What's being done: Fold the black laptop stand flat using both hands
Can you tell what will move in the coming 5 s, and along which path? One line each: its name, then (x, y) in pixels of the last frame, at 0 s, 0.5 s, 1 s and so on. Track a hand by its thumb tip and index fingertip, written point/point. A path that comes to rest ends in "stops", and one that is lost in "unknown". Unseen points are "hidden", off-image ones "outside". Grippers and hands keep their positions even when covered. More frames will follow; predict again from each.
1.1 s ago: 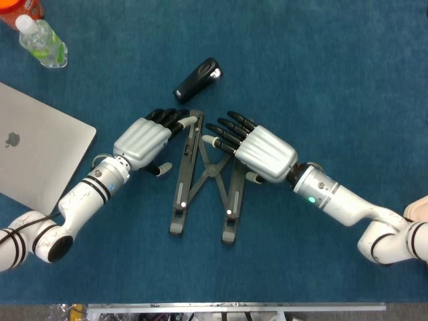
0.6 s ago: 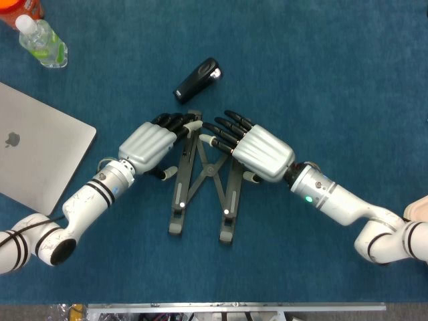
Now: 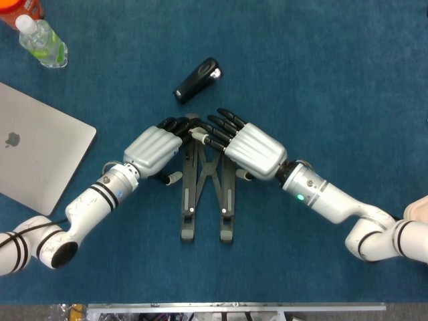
left robot hand: (181, 175)/(204, 131) (158, 157)/(181, 108) (124, 136)/(141, 80) (100, 131)/(111, 72) (85, 134)/(97, 68) (86, 129)/(91, 68) (88, 132)/(94, 71) (85, 132)/(90, 71) stops
right robot hand: (236, 172)/(192, 134) (231, 177)/(187, 134) (229, 178)/(176, 142) (232, 183)/(171, 161) (231, 183)/(167, 169) (234, 185)/(170, 172) (239, 186)/(176, 174) (235, 187)/(172, 176) (233, 187)/(170, 175) stops

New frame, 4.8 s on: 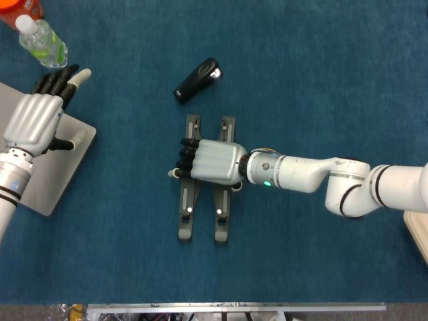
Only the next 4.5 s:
black folding laptop stand: (207, 179) (209, 179) (212, 179) (215, 180) stops
left robot hand: (86, 130)/(90, 70) (86, 130)/(91, 71) (87, 130)/(92, 71) (89, 131)/(94, 71) (89, 130)/(94, 70) (79, 120)/(83, 58) (57, 128)/(58, 63) (33, 148)/(27, 82) (25, 154)/(14, 90) (21, 156)/(8, 92)
right robot hand: (231, 188)/(169, 173) (230, 187)/(167, 171) (229, 187)/(166, 170) (229, 186)/(167, 168) (231, 185)/(167, 169) (268, 153)/(219, 110) (336, 141)/(307, 78) (417, 150)/(413, 74) outside outside

